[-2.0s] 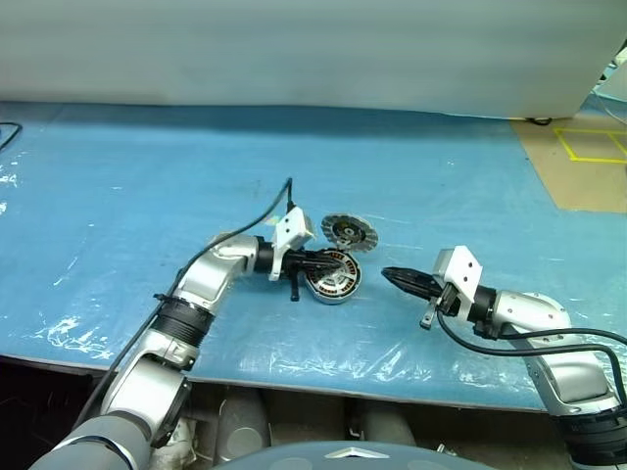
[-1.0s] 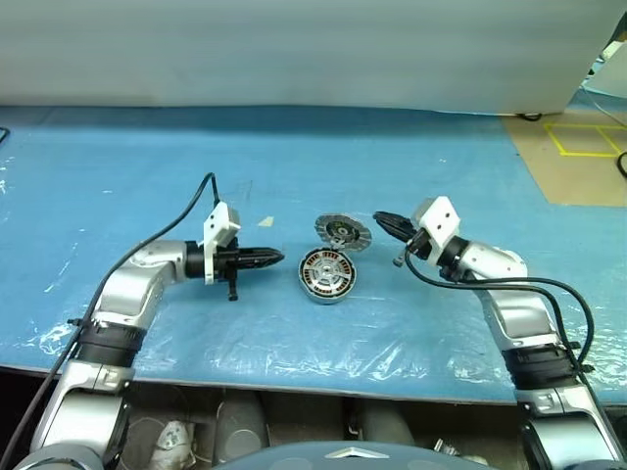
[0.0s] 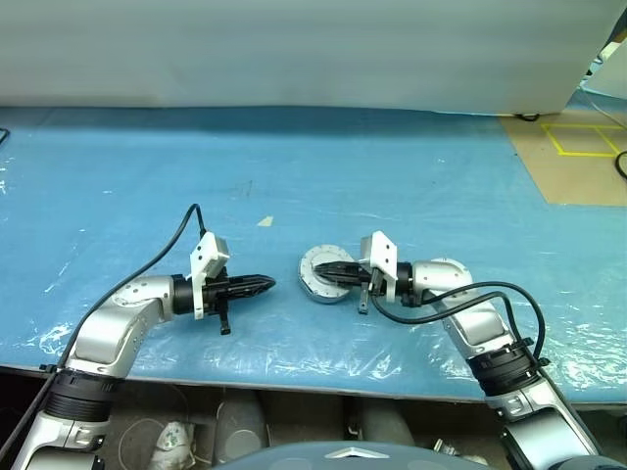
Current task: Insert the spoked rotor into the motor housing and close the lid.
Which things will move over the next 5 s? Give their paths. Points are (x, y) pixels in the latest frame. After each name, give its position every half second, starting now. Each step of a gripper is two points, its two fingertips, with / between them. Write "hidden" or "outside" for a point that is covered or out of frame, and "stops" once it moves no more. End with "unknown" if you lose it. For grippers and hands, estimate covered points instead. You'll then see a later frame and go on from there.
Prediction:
left gripper: (275, 280)/(274, 284) (277, 281)/(276, 284) (279, 280)/(278, 283) (279, 281)/(278, 284) (280, 282)/(280, 285) (280, 283)/(280, 286) (282, 281)/(282, 284) (286, 277)/(286, 281) (290, 272)/(290, 276) (297, 268)/(298, 272) (304, 270)/(304, 274)
right gripper: (315, 270)/(315, 267) (305, 279)/(315, 252) (302, 278)/(318, 239) (305, 274)/(323, 236) (309, 277)/(323, 245) (305, 274)/(319, 245) (303, 275)/(317, 245) (305, 279)/(317, 248) (305, 283)/(316, 250) (307, 277)/(322, 244) (310, 270)/(328, 238)

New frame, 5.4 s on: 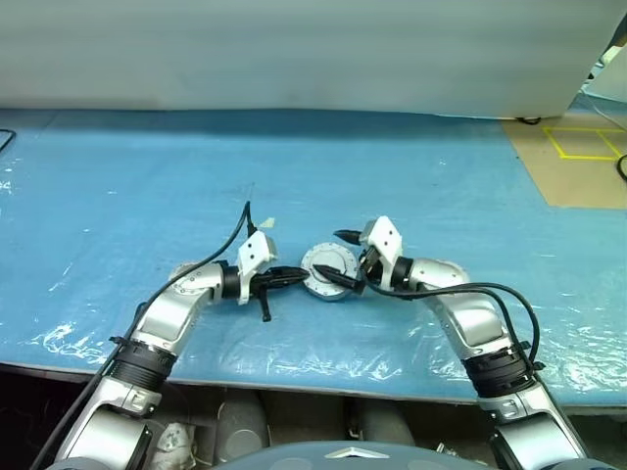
round silver motor housing with hinged lid: (329, 271) (330, 272) (328, 271) (325, 269) (324, 265) (323, 260) (322, 257) (322, 257) (323, 257) (322, 256) (329, 236)
left gripper: (309, 271)/(309, 275) (311, 272)/(311, 275) (309, 273)/(309, 276) (308, 273)/(308, 276) (310, 271)/(310, 274) (310, 271)/(310, 274) (312, 276)/(312, 279) (311, 277)/(311, 280) (311, 277)/(311, 280) (306, 263)/(306, 267) (295, 233)/(301, 239)
right gripper: (312, 265)/(333, 233) (329, 268)/(347, 255) (331, 273)/(341, 277) (334, 266)/(342, 274) (335, 256)/(341, 268) (335, 244)/(339, 260) (331, 234)/(335, 255) (322, 244)/(331, 263) (329, 237)/(336, 257) (330, 236)/(336, 256) (340, 218)/(340, 238)

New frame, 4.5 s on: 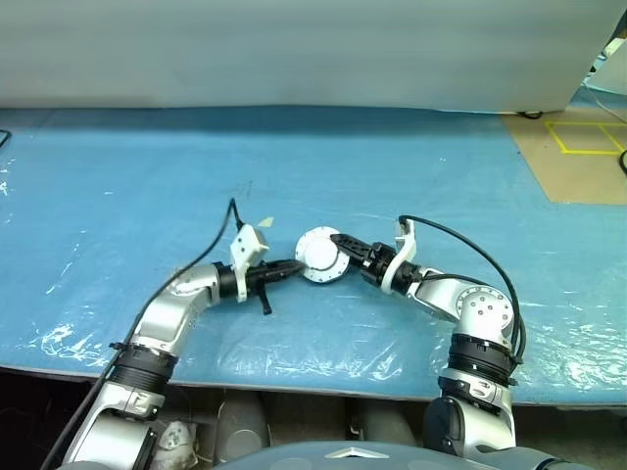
round silver motor housing with hinged lid: (322, 256) (329, 236) (335, 212) (333, 199) (320, 205) (323, 210) (303, 198) (234, 194) (163, 202) (156, 204) (149, 207)
left gripper: (306, 263)/(306, 267) (295, 233)/(301, 239) (295, 218)/(308, 226) (301, 209)/(318, 213) (307, 213)/(324, 204) (312, 215)/(326, 202) (296, 204)/(305, 189) (233, 198)/(234, 182) (164, 203)/(161, 188) (178, 174)/(194, 168) (192, 146)/(228, 149)
right gripper: (330, 236)/(336, 256) (340, 218)/(340, 238) (349, 197)/(344, 218) (350, 185)/(343, 206) (336, 188)/(332, 211) (338, 181)/(335, 213) (351, 167)/(345, 200) (352, 164)/(344, 191) (344, 165)/(338, 191) (335, 182)/(344, 194) (325, 198)/(350, 198)

